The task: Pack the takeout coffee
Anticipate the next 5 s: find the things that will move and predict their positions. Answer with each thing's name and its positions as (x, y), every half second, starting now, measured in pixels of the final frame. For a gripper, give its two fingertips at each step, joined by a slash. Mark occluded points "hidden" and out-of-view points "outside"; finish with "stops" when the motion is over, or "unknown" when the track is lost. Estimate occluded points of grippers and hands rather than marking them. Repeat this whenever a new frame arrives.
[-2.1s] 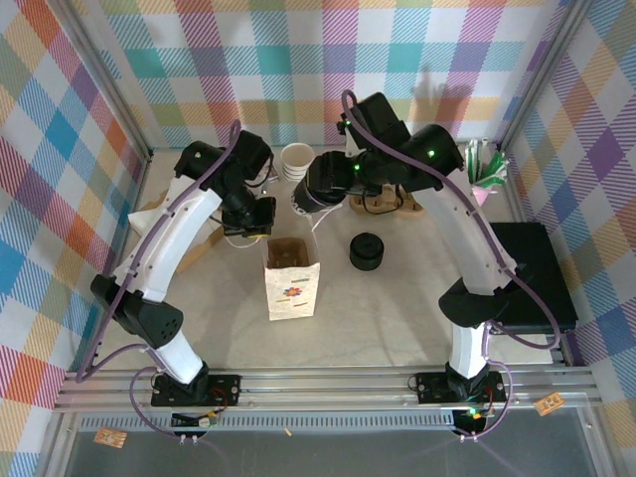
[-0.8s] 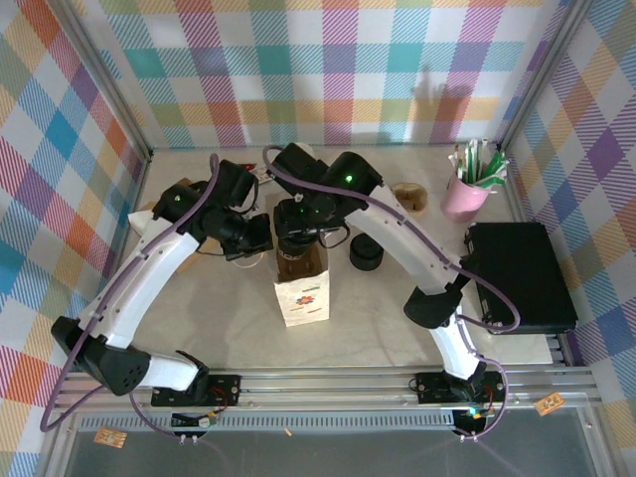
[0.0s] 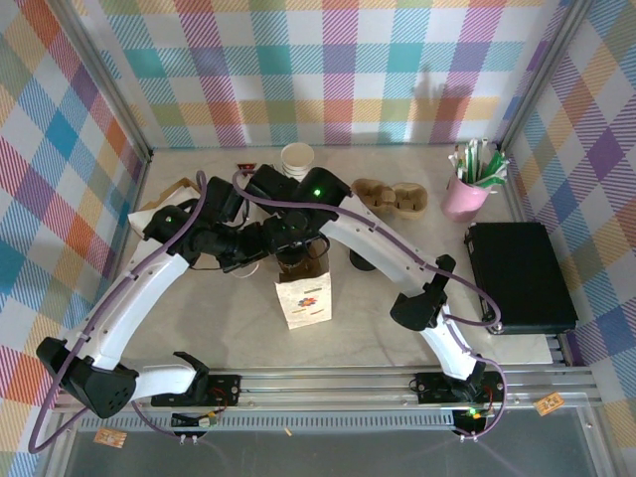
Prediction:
robot's right gripper: (278, 242)/(304, 232) (279, 243)/(305, 235) (282, 255)/(306, 245) (289, 256)/(312, 244) (286, 253)/(309, 241) (282, 250)/(304, 237) (286, 254)/(307, 242) (282, 247)/(304, 235) (282, 249)/(304, 238) stops

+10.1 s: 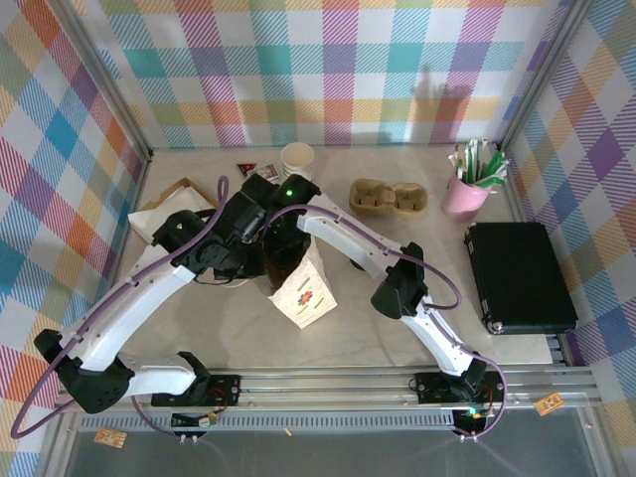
robot's right gripper: (275, 252)/(296, 239) (275, 255)/(295, 243) (279, 256)/(299, 242) (280, 259)/(300, 245) (283, 262)/(302, 247) (278, 263)/(298, 249) (273, 257)/(294, 246) (271, 252)/(294, 244) (284, 256)/(305, 245) (284, 258)/(305, 246) (275, 261)/(295, 249)

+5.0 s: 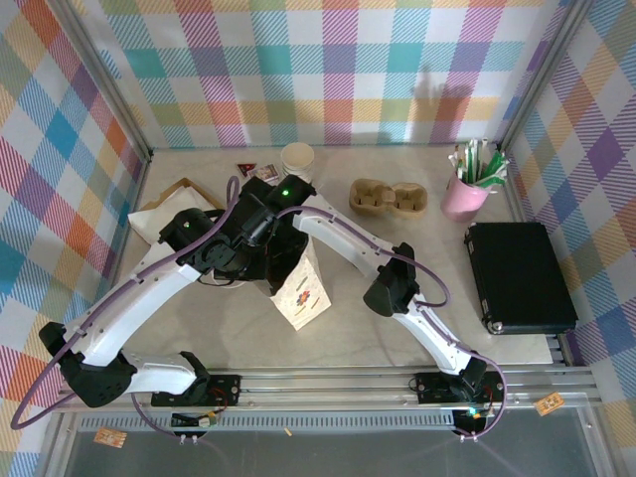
robot's left gripper: (254, 269)/(254, 269) (253, 268)/(253, 268) (250, 269)/(250, 269) (247, 271)/(247, 271) (250, 271)/(251, 271) (240, 266)/(259, 269) (241, 265)/(259, 267) (246, 262)/(260, 264) (253, 261)/(262, 262) stops
robot's right gripper: (275, 261)/(295, 249) (259, 257)/(282, 246) (250, 256)/(273, 246) (257, 254)/(277, 242) (264, 258)/(283, 245) (265, 253)/(284, 240) (267, 252)/(287, 238) (271, 244)/(291, 231) stops

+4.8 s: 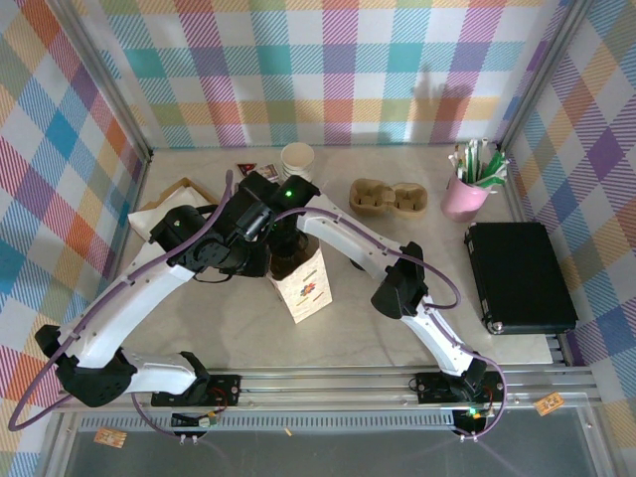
robot's right gripper: (273, 242)/(292, 228) (273, 245)/(292, 230) (274, 246)/(293, 232) (271, 255)/(289, 240) (271, 249)/(289, 233) (276, 251)/(293, 235) (272, 253)/(293, 237) (273, 248)/(293, 234) (282, 244)/(302, 229) (284, 250)/(303, 234) (285, 256)/(305, 239)

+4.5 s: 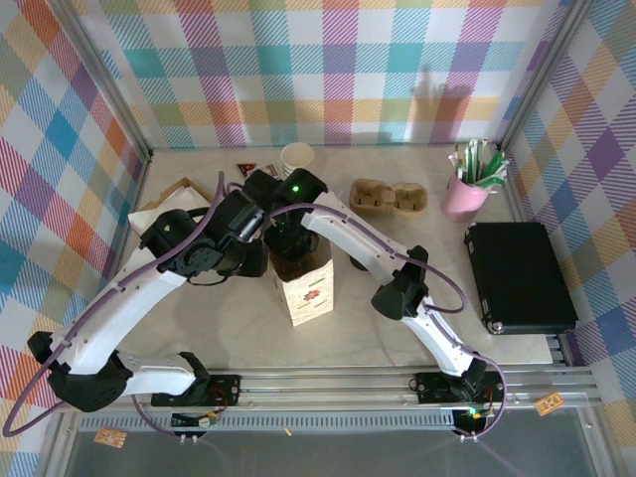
robot's left gripper: (249, 259)/(260, 261) (250, 260)/(261, 262) (248, 263)/(259, 264) (249, 262)/(260, 264) (251, 256)/(262, 258) (250, 244)/(262, 246) (245, 230)/(263, 233) (227, 194)/(248, 198) (260, 123)/(283, 127) (266, 119)/(289, 121) (284, 138)/(307, 141)
robot's right gripper: (284, 250)/(303, 234) (285, 256)/(305, 239) (279, 254)/(300, 237) (278, 255)/(302, 236) (273, 240)/(300, 222) (268, 221)/(293, 205) (266, 208)/(293, 191) (280, 168)/(310, 153) (397, 109)/(426, 109) (458, 123)/(481, 127) (469, 154)/(489, 156)

